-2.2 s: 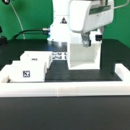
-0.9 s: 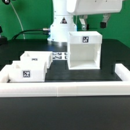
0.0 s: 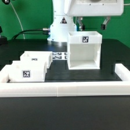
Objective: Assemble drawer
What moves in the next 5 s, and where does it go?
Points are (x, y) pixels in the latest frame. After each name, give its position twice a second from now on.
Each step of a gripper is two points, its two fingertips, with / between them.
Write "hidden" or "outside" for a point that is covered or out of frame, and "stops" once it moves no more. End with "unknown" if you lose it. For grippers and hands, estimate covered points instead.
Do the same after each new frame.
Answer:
white drawer housing: (84, 50) (84, 50) (85, 50) (86, 51) (86, 51) (91, 56) (95, 61) (96, 60) (93, 60) (94, 59) (97, 58)
gripper: (84, 30)/(102, 29) (91, 36)/(108, 35) (94, 38)/(107, 38) (100, 38)/(101, 38) (100, 38)/(101, 38) (102, 41)/(103, 41) (111, 47)/(112, 47) (112, 47)/(114, 47) (111, 47)/(112, 47) (111, 46)/(113, 46) (109, 46)/(111, 46)

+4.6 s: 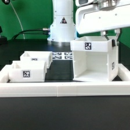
white drawer housing: (95, 59) (98, 58) (101, 58) (107, 59) (110, 62) (112, 63) stops
gripper: (112, 46)/(113, 45) (108, 46)/(109, 46) (109, 44)/(110, 44) (108, 46)/(108, 46) (113, 48)/(114, 48) (115, 50)/(116, 50) (112, 51)/(119, 51) (110, 46)/(120, 44) (99, 33)/(114, 27) (88, 38)/(112, 34) (76, 39)/(101, 33)

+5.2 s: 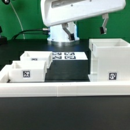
white drawer tray with knob: (28, 71) (28, 71) (28, 71) (28, 71) (28, 71) (28, 71) (28, 71) (28, 71) (28, 71) (29, 70) (34, 67)
gripper: (75, 39)/(100, 34) (52, 44)/(75, 42) (49, 46)/(72, 44) (47, 51)/(69, 50) (38, 56)/(59, 55) (34, 60)/(54, 59) (34, 69)/(54, 68) (35, 71)/(52, 71) (42, 71)/(45, 71) (43, 71)/(44, 71) (46, 64)/(47, 64)

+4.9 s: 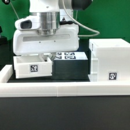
white drawer tray with knob: (33, 66) (39, 67) (46, 68) (56, 69) (60, 70) (68, 72) (72, 73) (76, 73) (78, 73) stops
gripper: (46, 66)/(48, 66) (48, 65)/(49, 65) (52, 65)/(53, 65) (53, 66)/(54, 66) (53, 66)/(54, 66) (62, 68)/(62, 68) (62, 68)/(62, 68) (69, 68)/(69, 68) (70, 69)/(70, 69) (71, 70)/(71, 70) (71, 70)/(71, 70)

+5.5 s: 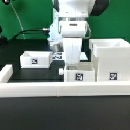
white drawer tray with knob: (79, 74) (82, 74) (82, 74) (82, 74) (82, 74) (82, 74) (80, 74) (79, 74) (82, 74) (84, 74) (85, 75)
gripper: (71, 71)/(71, 71) (75, 71)/(74, 71) (74, 71)/(74, 71) (74, 71)/(74, 70) (74, 71)/(74, 70) (74, 70)/(74, 70) (71, 70)/(71, 70) (69, 71)/(69, 70) (73, 70)/(73, 70) (74, 70)/(74, 70) (76, 70)/(76, 70)

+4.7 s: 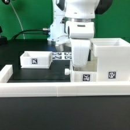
white drawer tray with knob: (85, 74) (85, 75) (85, 76) (85, 76) (85, 76) (85, 76) (88, 75) (102, 75) (105, 74) stops
gripper: (76, 70)/(76, 70) (76, 70)/(76, 70) (77, 71)/(76, 66) (69, 62)/(69, 56) (61, 63)/(61, 56) (48, 70)/(49, 63) (63, 75)/(64, 66) (77, 74)/(78, 66) (81, 75)/(83, 66) (65, 72)/(68, 63) (49, 63)/(54, 56)

